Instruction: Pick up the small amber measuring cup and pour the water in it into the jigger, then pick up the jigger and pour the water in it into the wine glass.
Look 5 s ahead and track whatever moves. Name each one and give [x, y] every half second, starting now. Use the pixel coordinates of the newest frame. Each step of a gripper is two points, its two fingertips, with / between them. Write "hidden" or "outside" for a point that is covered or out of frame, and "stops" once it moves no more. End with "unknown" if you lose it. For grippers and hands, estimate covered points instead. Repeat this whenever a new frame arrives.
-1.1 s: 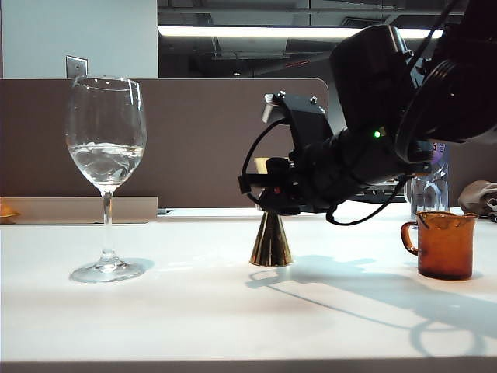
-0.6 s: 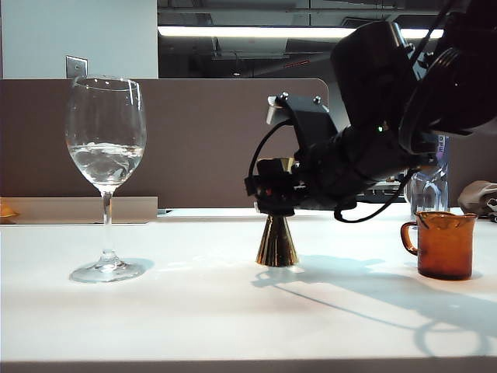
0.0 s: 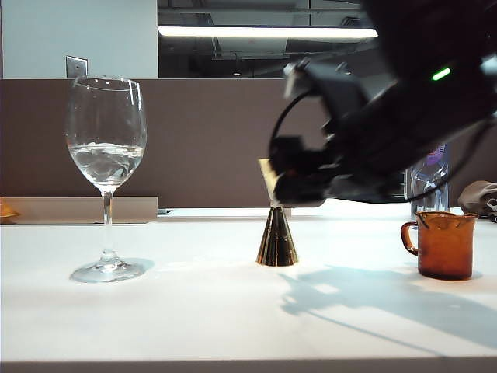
robot's right gripper: [271, 201]/[318, 196] [420, 194]/[425, 194] [480, 190]/[484, 190] outside outside outside outside outside outside stops

